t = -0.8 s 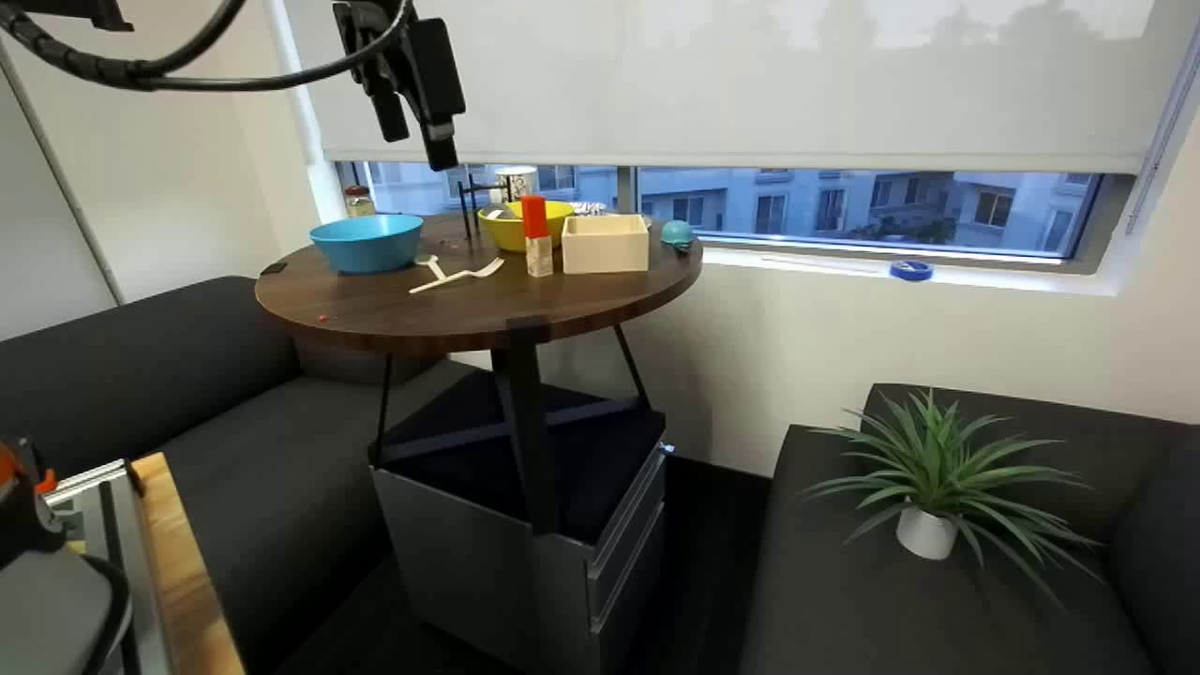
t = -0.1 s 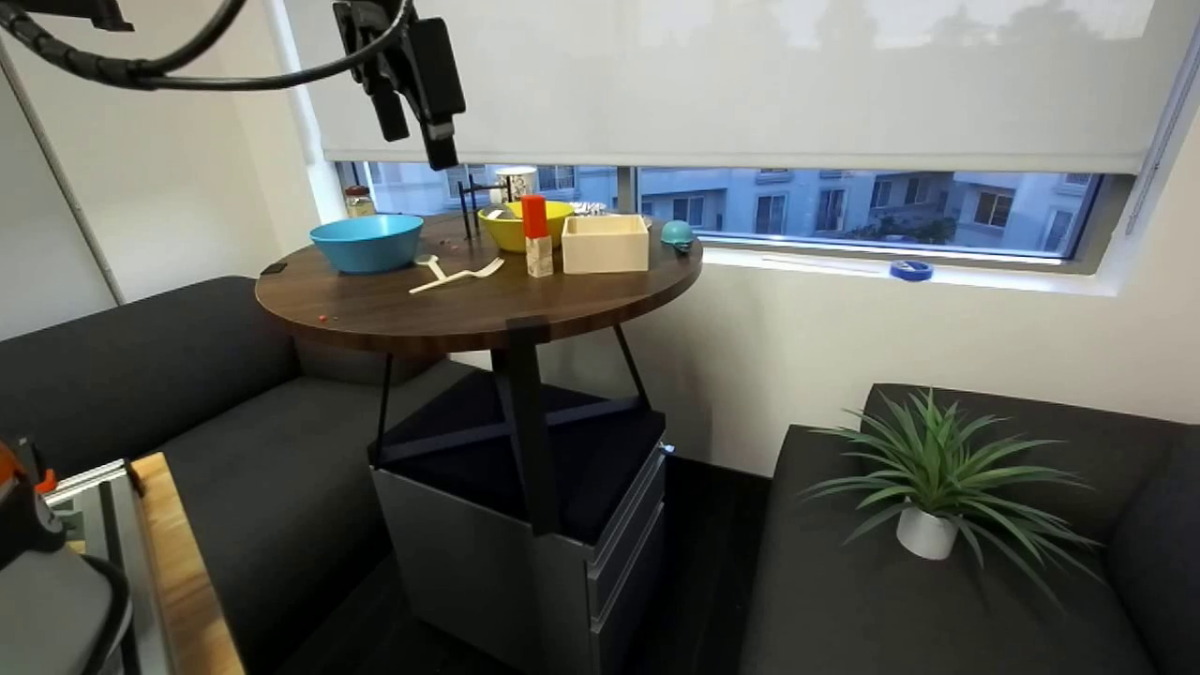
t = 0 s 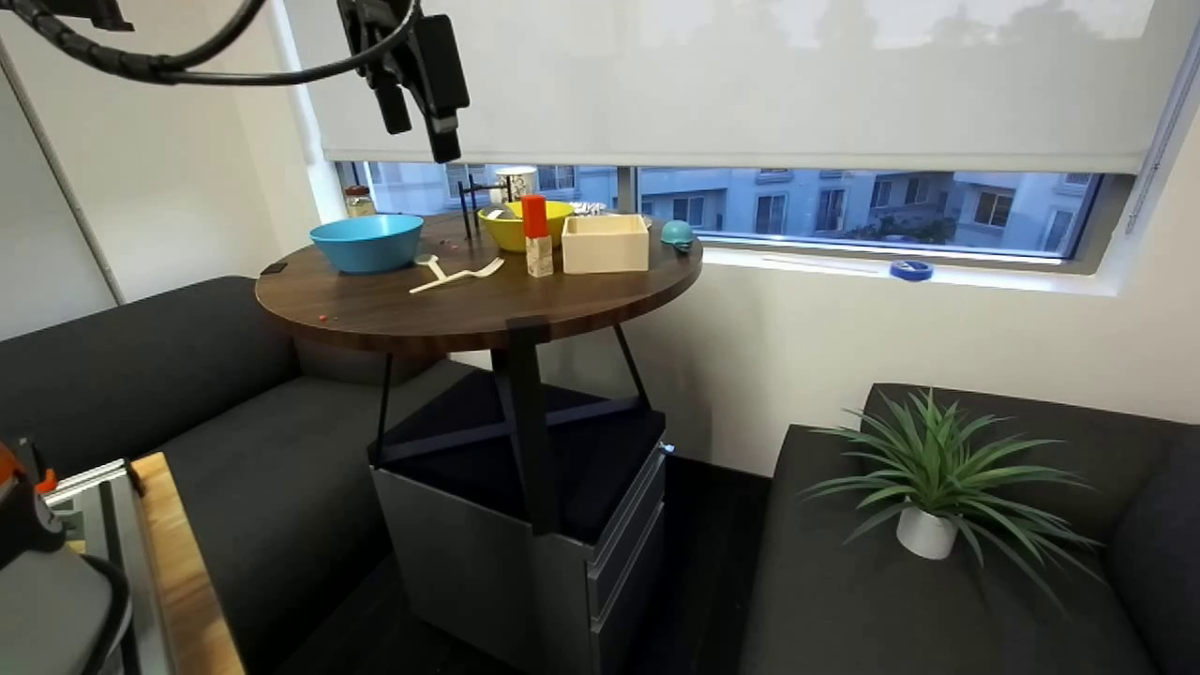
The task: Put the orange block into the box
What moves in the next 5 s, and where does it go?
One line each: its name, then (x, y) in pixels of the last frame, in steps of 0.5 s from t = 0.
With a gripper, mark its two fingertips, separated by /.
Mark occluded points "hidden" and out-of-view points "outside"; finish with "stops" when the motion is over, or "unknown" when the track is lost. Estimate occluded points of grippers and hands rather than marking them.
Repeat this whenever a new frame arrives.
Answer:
orange block: (534, 216) (534, 216) (534, 216) (534, 216) (534, 216) (534, 216) (536, 210) (564, 189) (593, 182) (607, 203) (619, 216)
gripper: (449, 161)/(404, 136) (491, 139)/(451, 120) (511, 160)/(485, 145) (521, 177)/(497, 163) (536, 193)/(514, 180) (534, 206)/(519, 196) (536, 205)/(528, 201) (562, 161)/(554, 158) (597, 178)/(588, 172) (612, 197)/(601, 191) (622, 211)/(610, 205)

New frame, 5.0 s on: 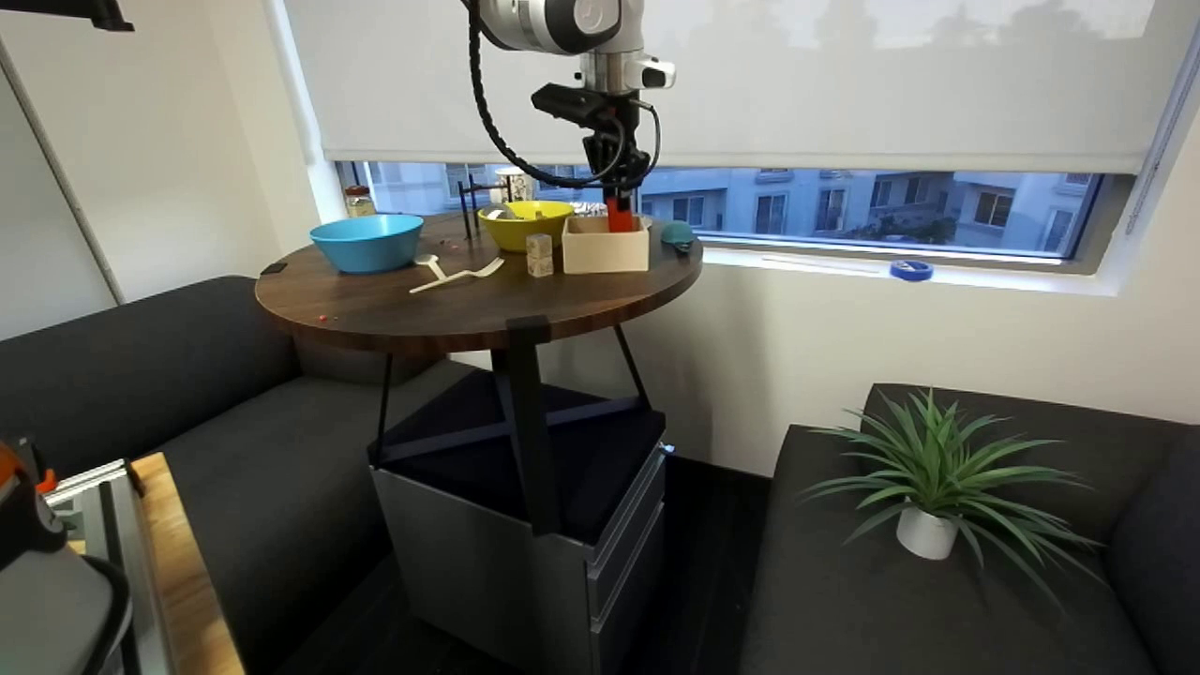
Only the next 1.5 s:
gripper: (622, 211)/(610, 205) (616, 220)/(602, 214) (628, 188)/(592, 178) (573, 123)/(541, 114)

